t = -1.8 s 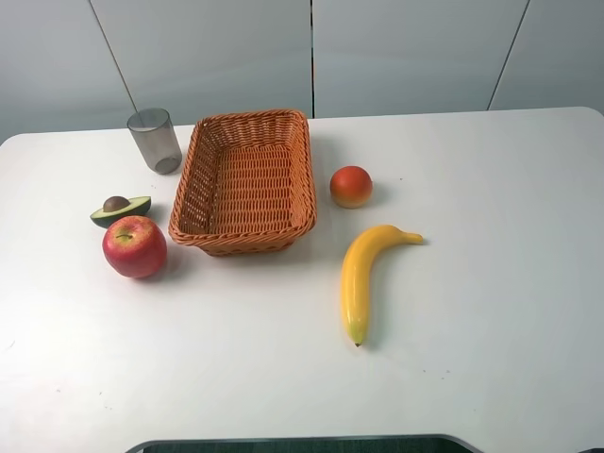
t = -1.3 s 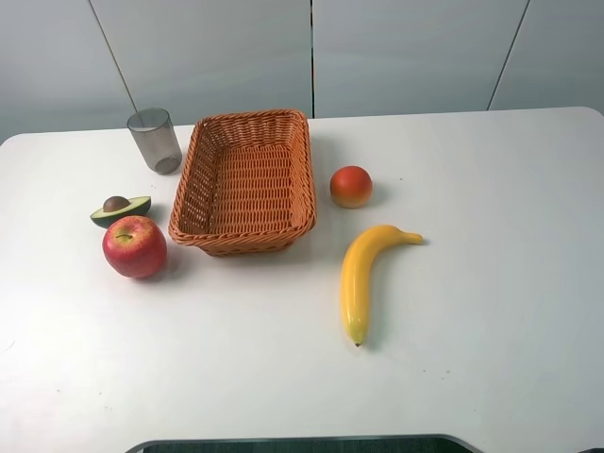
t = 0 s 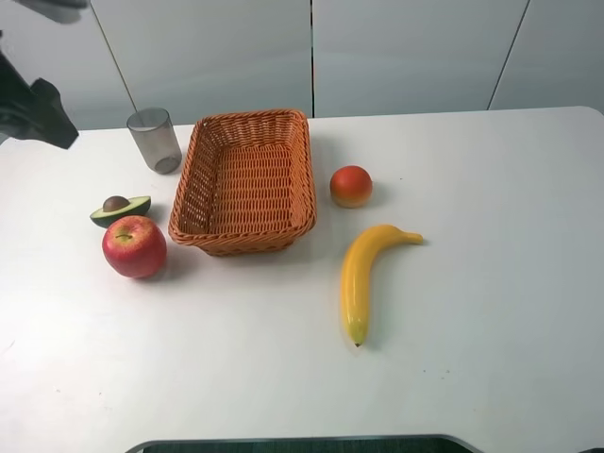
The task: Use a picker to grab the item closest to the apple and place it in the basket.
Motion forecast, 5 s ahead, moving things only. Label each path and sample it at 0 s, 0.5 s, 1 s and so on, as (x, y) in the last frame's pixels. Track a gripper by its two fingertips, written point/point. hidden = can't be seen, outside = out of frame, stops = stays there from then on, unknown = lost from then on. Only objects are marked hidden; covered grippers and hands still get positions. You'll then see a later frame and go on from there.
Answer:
black robot gripper: (69, 148)/(77, 135) (103, 200)/(111, 189) (108, 209)/(113, 198) (125, 220)/(125, 202) (130, 222)/(130, 202) (135, 223)/(133, 203) (138, 221)/(135, 201) (136, 221)/(133, 200) (135, 224)/(131, 204) (135, 224)/(131, 204) (135, 219)/(130, 198)

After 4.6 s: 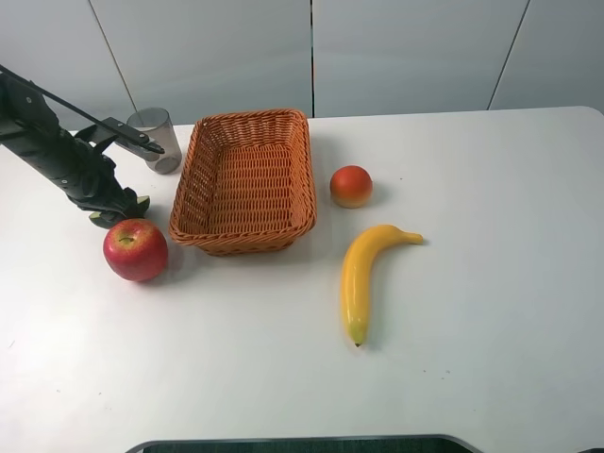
avocado half: (120, 211) (116, 203) (98, 150) (161, 123) (220, 127) (229, 157) (240, 172) (252, 183) stops
black robot gripper: (135, 224)/(131, 205) (135, 217)/(129, 196) (123, 164)/(113, 138) (184, 141)/(173, 111) (243, 145)/(234, 117) (250, 172)/(243, 145) (254, 176)/(248, 150) (255, 175)/(251, 148) (162, 117)/(161, 95) (76, 65)/(79, 46) outside

